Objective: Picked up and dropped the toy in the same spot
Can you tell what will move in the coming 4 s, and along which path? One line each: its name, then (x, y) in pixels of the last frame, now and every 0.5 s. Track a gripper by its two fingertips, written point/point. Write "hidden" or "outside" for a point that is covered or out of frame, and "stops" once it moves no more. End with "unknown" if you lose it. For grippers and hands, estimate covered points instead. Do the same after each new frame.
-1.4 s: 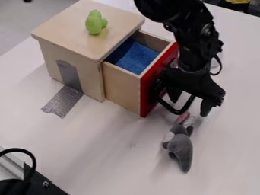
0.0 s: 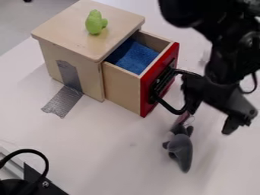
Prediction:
grey plush rabbit toy: (180, 144) (180, 144) (180, 144) (183, 142) (188, 138) (172, 140) (156, 141) (82, 153) (69, 146)
black robot gripper: (191, 114)/(225, 134) (174, 126)/(209, 147) (163, 139)/(198, 160) (168, 147)/(199, 164) (180, 150)/(202, 160) (158, 153)/(179, 162) (136, 156)/(156, 164) (65, 172)/(84, 179) (51, 163)/(74, 171)

